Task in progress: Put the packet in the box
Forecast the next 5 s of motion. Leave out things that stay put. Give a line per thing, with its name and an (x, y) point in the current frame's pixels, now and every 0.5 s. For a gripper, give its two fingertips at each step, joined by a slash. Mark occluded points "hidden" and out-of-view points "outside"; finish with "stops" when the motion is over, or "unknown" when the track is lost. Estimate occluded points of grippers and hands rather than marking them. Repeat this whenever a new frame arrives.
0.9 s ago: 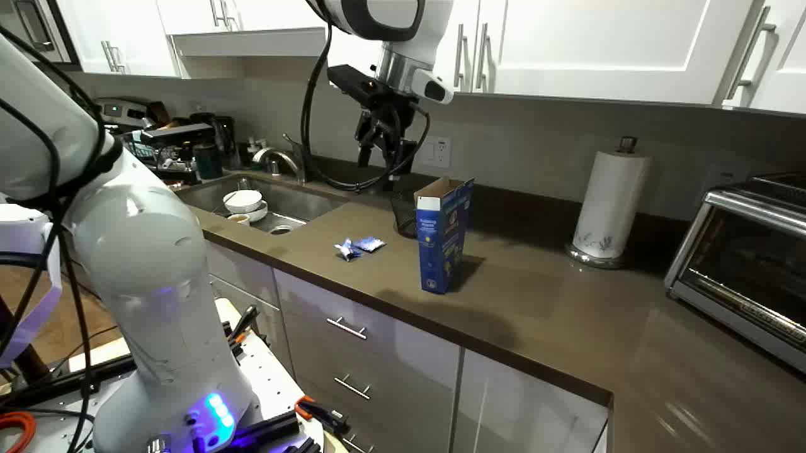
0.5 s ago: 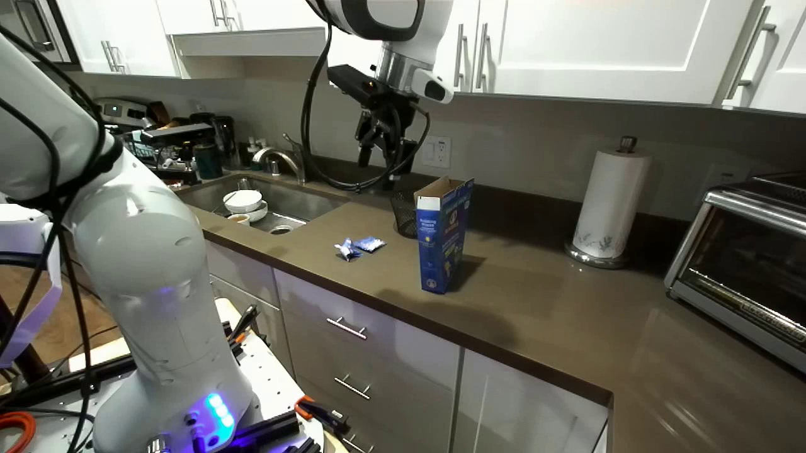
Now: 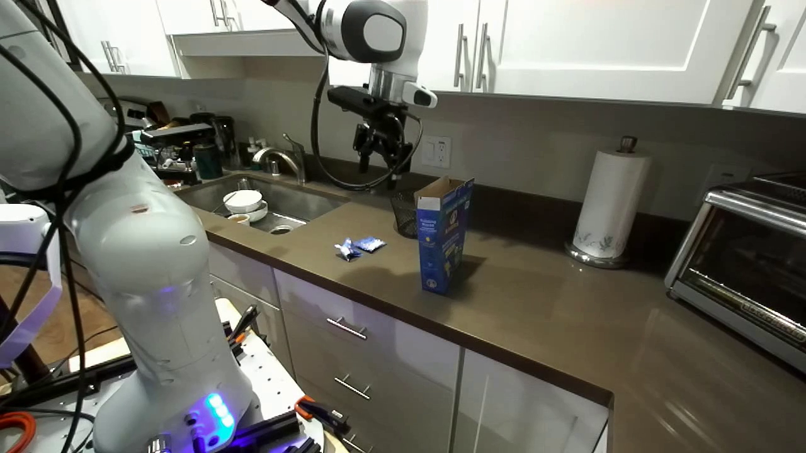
blue and white packet: (349, 250) (349, 250) (349, 250) (349, 250) (349, 251) (353, 251) (357, 241) (370, 221) (395, 189) (420, 157) (431, 164)
gripper: (390, 189)/(364, 174) (364, 206)/(339, 196) (361, 223)/(336, 220) (364, 235)/(340, 231) (366, 247)/(343, 243) (361, 254)/(347, 251) (360, 247)/(356, 246) (368, 216)/(366, 216) (394, 164)/(392, 164) (426, 146)/(424, 146) (435, 163)/(433, 163)

